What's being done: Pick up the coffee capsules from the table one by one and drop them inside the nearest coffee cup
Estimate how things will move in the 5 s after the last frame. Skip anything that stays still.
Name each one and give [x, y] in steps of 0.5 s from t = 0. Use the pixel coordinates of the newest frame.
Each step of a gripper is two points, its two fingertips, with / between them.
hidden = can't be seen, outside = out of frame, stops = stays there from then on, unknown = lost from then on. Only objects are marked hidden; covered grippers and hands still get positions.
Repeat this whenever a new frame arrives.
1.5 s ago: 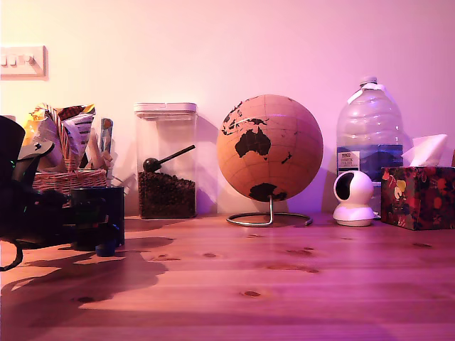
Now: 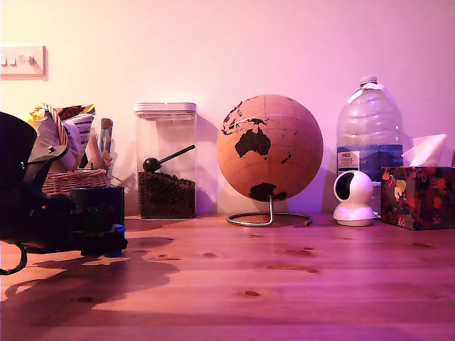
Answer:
blue coffee capsule: [112, 249] [112, 249] [113, 249] [115, 246] [115, 227] [111, 191] [89, 159] [83, 147] [93, 163] [90, 169] [90, 170]
gripper: [93, 244]/[124, 242] [105, 235]/[134, 234] [108, 241]/[137, 240] [115, 242]/[129, 242] [114, 245]/[129, 244] [111, 191]/[126, 189] [82, 157]/[97, 156] [80, 138]/[95, 136] [93, 160]/[108, 158] [89, 169]/[104, 167] [88, 171]/[103, 169]

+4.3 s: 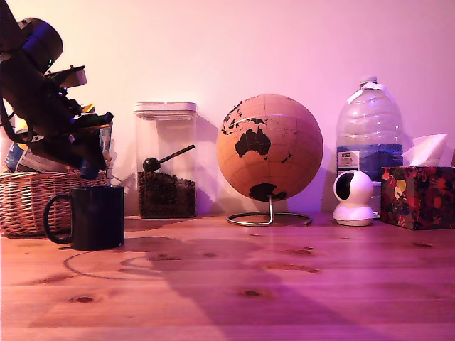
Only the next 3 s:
gripper: [89, 169]/[104, 167] [89, 169]/[104, 167] [85, 173]/[110, 169] [90, 170]/[107, 167] [87, 130]/[87, 130] [53, 144]/[53, 144] [2, 186]/[2, 186]

